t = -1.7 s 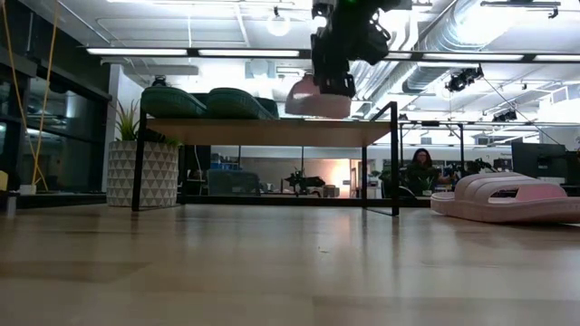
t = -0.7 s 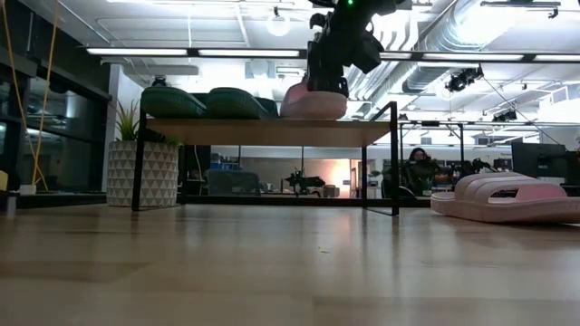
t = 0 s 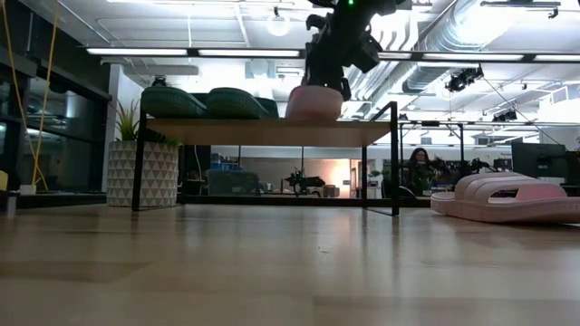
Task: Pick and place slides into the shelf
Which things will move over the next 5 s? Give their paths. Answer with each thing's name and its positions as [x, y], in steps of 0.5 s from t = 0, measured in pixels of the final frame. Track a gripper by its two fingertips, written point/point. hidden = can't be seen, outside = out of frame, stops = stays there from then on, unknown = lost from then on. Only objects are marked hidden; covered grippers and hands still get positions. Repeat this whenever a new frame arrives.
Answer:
robot's right gripper: [307, 85]/[308, 91] [306, 96]/[307, 101] [304, 99]/[305, 105] [302, 98]/[303, 103] [305, 89]/[307, 94] [299, 68]/[302, 74] [307, 35]/[313, 41] [339, 70]/[344, 75] [352, 83]/[355, 87] [354, 96]/[357, 99] [342, 108]/[344, 110]

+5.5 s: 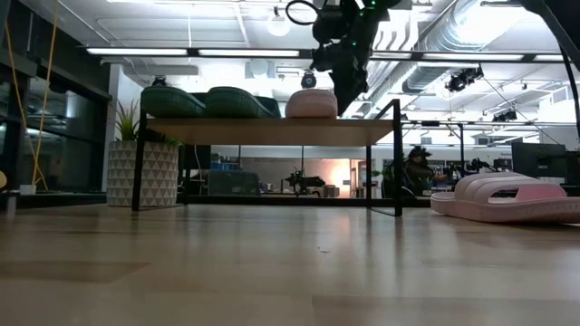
robot's left gripper: outside outside [212, 29]/[212, 29] [171, 49]/[171, 49] [139, 86]/[139, 86] [129, 105]/[129, 105] [143, 108]/[143, 108] [150, 107]/[150, 107] [155, 110]/[155, 110] stops

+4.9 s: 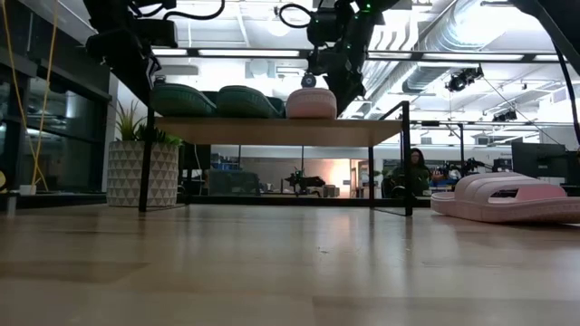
robot's left gripper: [156, 110]/[156, 110] [154, 110]/[154, 110] [144, 113]/[144, 113] [145, 113]/[145, 113] [150, 112]/[150, 112] stops
robot's right gripper: [327, 118]/[330, 120] [335, 120]/[337, 121] [340, 111]/[342, 112] [337, 106]/[340, 108] [333, 117]/[337, 119] [336, 124]/[340, 126] [331, 134]/[335, 135] [332, 134]/[336, 135] [334, 115]/[338, 117] [310, 52]/[314, 58] [307, 61]/[309, 64]

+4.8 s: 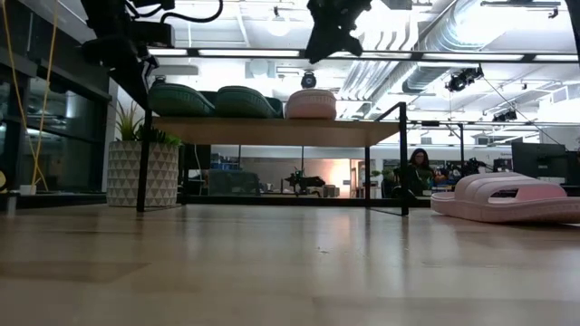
pink slide sandal: [310, 105] [310, 105] [310, 105] [310, 105] [310, 105] [312, 100] [317, 89] [319, 62] [311, 49] [307, 18] [311, 11]
robot's left gripper: [149, 112]/[149, 112] [149, 112]/[149, 112] [148, 112]/[148, 112] [148, 112]/[148, 112] [148, 112]/[148, 112] [148, 112]/[148, 112] [148, 112]/[148, 112] [148, 112]/[148, 112] [148, 96]/[148, 96] [166, 58]/[166, 58] [178, 48]/[178, 48]
robot's right gripper: [306, 57]/[309, 61] [304, 83]/[308, 85] [306, 97]/[310, 96] [301, 106]/[304, 104] [304, 111]/[307, 109] [306, 111]/[307, 110] [317, 101]/[317, 101] [322, 74]/[323, 74] [318, 66]/[318, 66] [317, 34]/[317, 34] outside

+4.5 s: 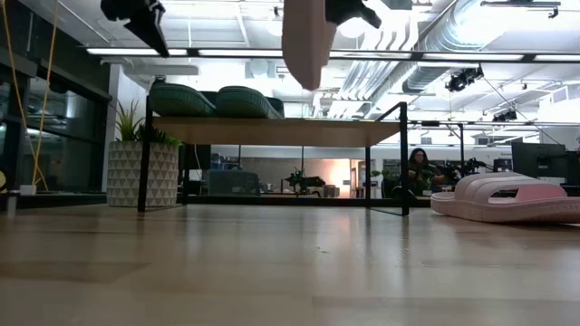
pink slide sandal: [307, 18] [311, 11] [315, 4] [330, 7] [342, 46] [352, 70] [353, 78] [359, 94] [352, 104] stops
robot's left gripper: [166, 58]/[166, 58] [178, 48]/[178, 48] [186, 42]/[186, 42] [185, 42]/[185, 42] [184, 43]/[184, 43] [183, 43]/[183, 43] [179, 46]/[179, 46] [179, 46]/[179, 46] [179, 46]/[179, 46] [209, 7]/[209, 7] [271, 23]/[271, 23]
robot's right gripper: [317, 34]/[317, 34] outside outside [350, 10]/[350, 10] [358, 41]/[358, 41] [369, 64]/[369, 64] [369, 72]/[371, 71] [362, 70]/[372, 68] [332, 68]/[340, 71] [316, 49]/[320, 59] [343, 69]/[344, 77]

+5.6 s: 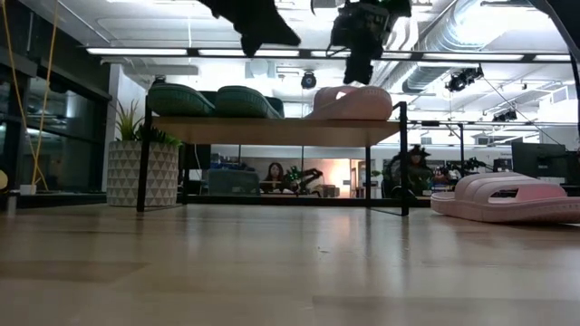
robot's left gripper: [301, 42]/[301, 42] [313, 72]/[313, 72] [316, 91]/[316, 91] [316, 106]/[316, 106] [321, 104]/[321, 104] [312, 109]/[312, 109] [312, 108]/[312, 108] [316, 106]/[316, 106] [317, 109]/[317, 109] stops
robot's right gripper: [346, 74]/[345, 81] [344, 60]/[343, 67] [349, 63]/[349, 70] [354, 66]/[354, 72] [355, 56]/[355, 62] [355, 56]/[355, 62] [354, 54]/[354, 60] [352, 53]/[352, 60] [349, 53]/[350, 59] stops

